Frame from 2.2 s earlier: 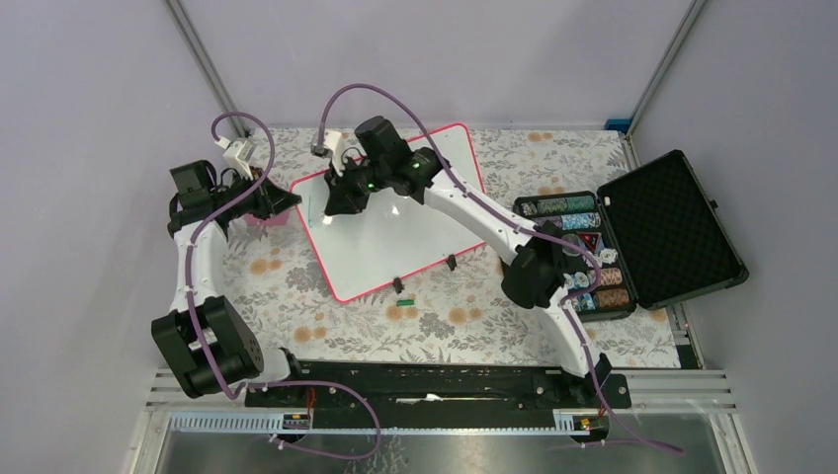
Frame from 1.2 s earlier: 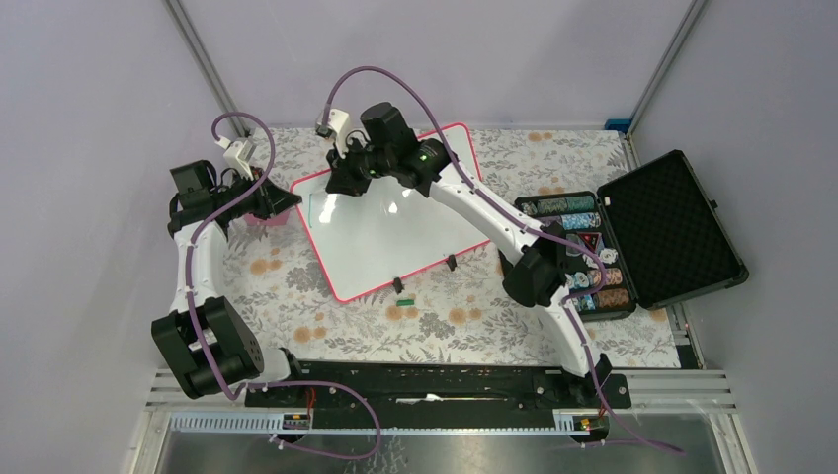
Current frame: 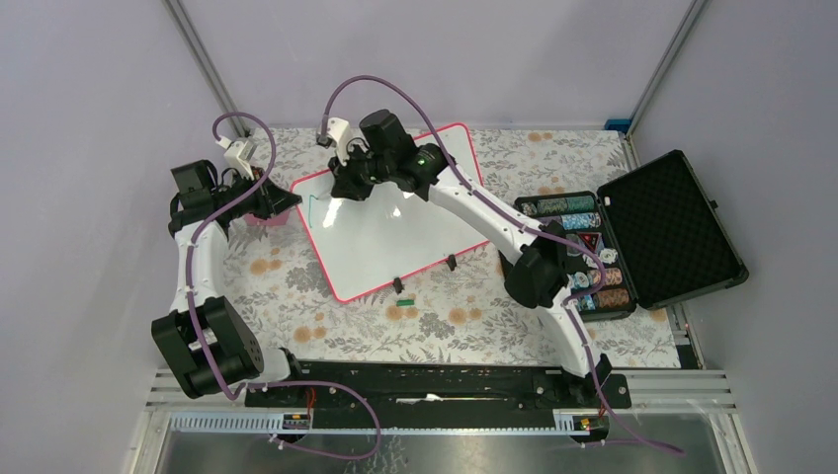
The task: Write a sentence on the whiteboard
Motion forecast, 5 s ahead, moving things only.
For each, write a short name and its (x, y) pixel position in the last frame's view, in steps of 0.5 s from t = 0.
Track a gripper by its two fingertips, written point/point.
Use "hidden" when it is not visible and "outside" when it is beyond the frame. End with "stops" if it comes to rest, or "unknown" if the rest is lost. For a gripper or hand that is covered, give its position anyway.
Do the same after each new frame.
white marker pen: (337, 195) (339, 199) (336, 204) (333, 210) (333, 215) (338, 219) (344, 216) (352, 215) (350, 213) (347, 208) (344, 199)
robot's right gripper: (334, 192)/(335, 191) (337, 197)/(337, 196) (331, 203)/(332, 202) (327, 207)/(328, 206) (328, 213)/(329, 212) (335, 219)/(335, 218) (339, 212)/(339, 211) (351, 215)/(351, 214) (348, 213)/(348, 212) (340, 197)/(340, 196) (342, 199)/(342, 198)

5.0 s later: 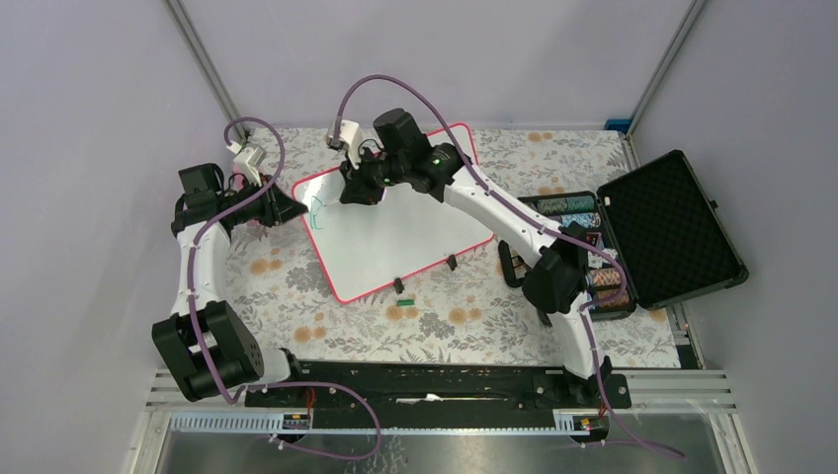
robot's right gripper: (342, 199)/(342, 197) (341, 199)/(342, 198) (343, 198)/(344, 196) (346, 198)/(346, 197) (348, 207)/(348, 206) (350, 213)/(351, 212) (349, 203)/(350, 201) (343, 188)/(343, 187) (342, 193)/(343, 192) (342, 191)/(343, 189) (346, 196)/(347, 195)

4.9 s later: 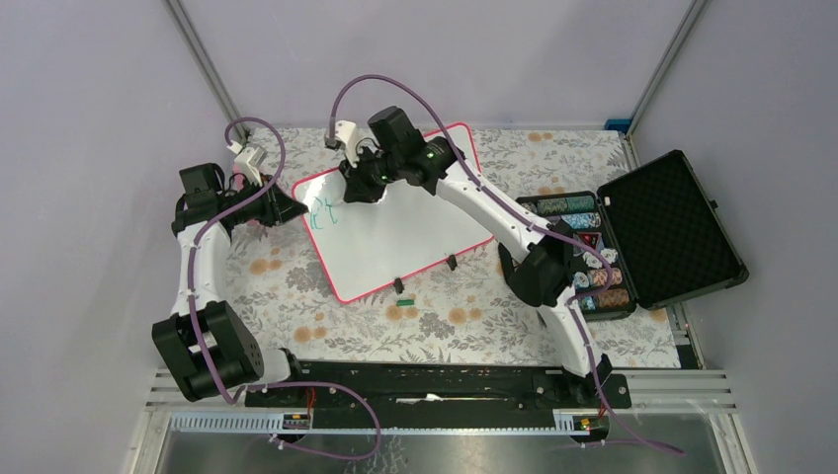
white marker pen: (348, 199) (360, 194) (360, 195) (356, 191) (357, 198) (357, 206) (363, 211) (364, 215) (359, 208) (365, 210) (369, 200)
robot's right gripper: (346, 198)/(347, 196) (358, 192)/(358, 191) (358, 193)/(359, 192) (354, 190)/(355, 189) (351, 194)/(352, 193) (353, 207)/(354, 206) (363, 208)/(363, 207) (363, 214)/(363, 213) (355, 209)/(355, 208) (366, 206)/(367, 205) (367, 197)/(367, 196)

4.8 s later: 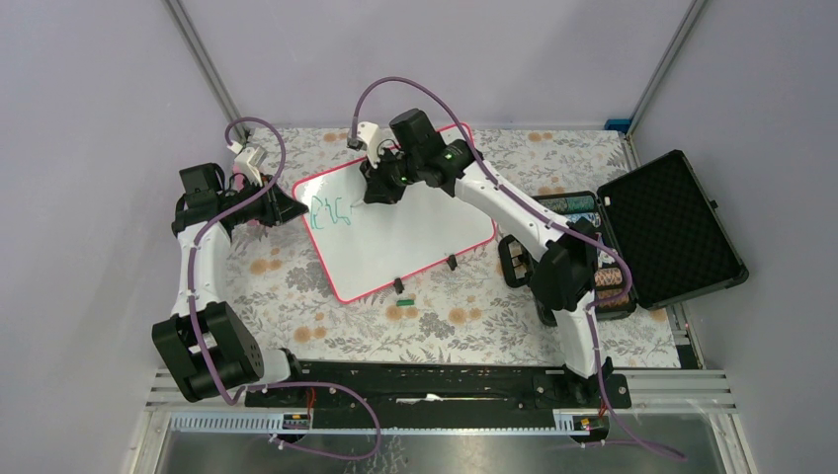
white marker pen: (368, 200) (371, 199) (376, 191) (369, 186) (368, 204) (375, 206) (380, 206) (390, 212) (401, 216) (399, 210) (394, 207)
robot's right gripper: (366, 198)/(367, 197) (371, 197)/(371, 196) (375, 190)/(375, 189) (367, 185)/(367, 184) (366, 203)/(367, 202) (374, 210)/(374, 209) (377, 205)/(378, 204) (388, 209)/(388, 207) (404, 217)/(405, 216) (398, 208)/(398, 207) (389, 207)/(390, 206)

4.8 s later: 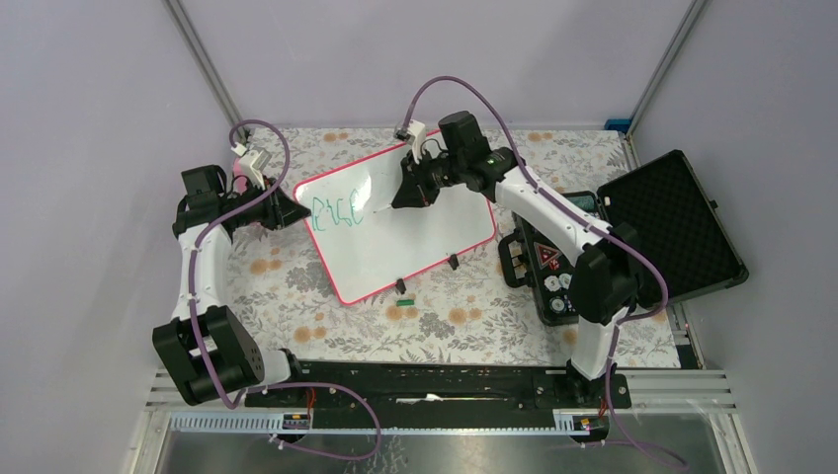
white marker pen: (395, 206) (392, 208) (391, 203) (388, 206) (384, 216) (393, 208) (397, 205) (391, 210) (395, 212) (396, 219) (393, 224)
robot's left gripper: (308, 209)/(311, 210) (309, 210)/(311, 210) (309, 210)/(311, 211) (308, 210)/(311, 211) (308, 210)/(311, 211) (308, 211)/(310, 212) (281, 189)/(301, 199) (358, 196)/(370, 223) (374, 226)/(378, 239) (380, 236)/(382, 239) (379, 242)/(379, 244)
robot's right gripper: (393, 204)/(393, 203) (389, 207)/(389, 206) (389, 201)/(390, 200) (386, 203)/(387, 202) (381, 216)/(382, 215) (398, 200)/(399, 199) (396, 203)/(396, 202) (386, 214)/(386, 214) (387, 223)/(387, 223) (386, 229)/(387, 229) (389, 242)/(391, 240)

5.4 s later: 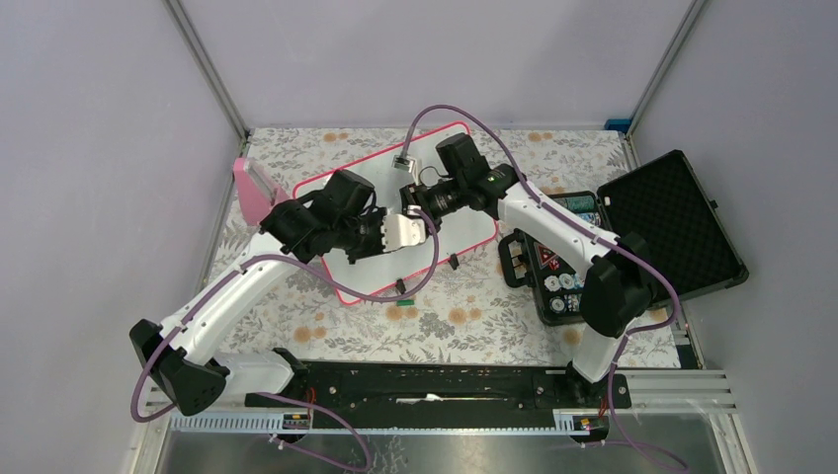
white marker pen: (397, 227) (400, 228) (404, 230) (409, 229) (414, 221) (408, 214) (399, 211) (396, 206) (395, 203) stops
robot's left gripper: (381, 244)/(381, 247) (380, 245)/(380, 247) (360, 221)/(371, 248) (327, 202)/(346, 219) (281, 192)/(300, 195) (280, 204)/(299, 205) (303, 207)/(317, 208) (312, 204)/(316, 205) stops
robot's right gripper: (390, 248)/(394, 245) (390, 247)/(391, 246) (394, 246)/(394, 245) (411, 232)/(412, 230) (417, 224)/(418, 222) (409, 215)/(410, 213) (400, 213)/(401, 211) (401, 211)/(402, 209) (400, 206)/(401, 204) stops

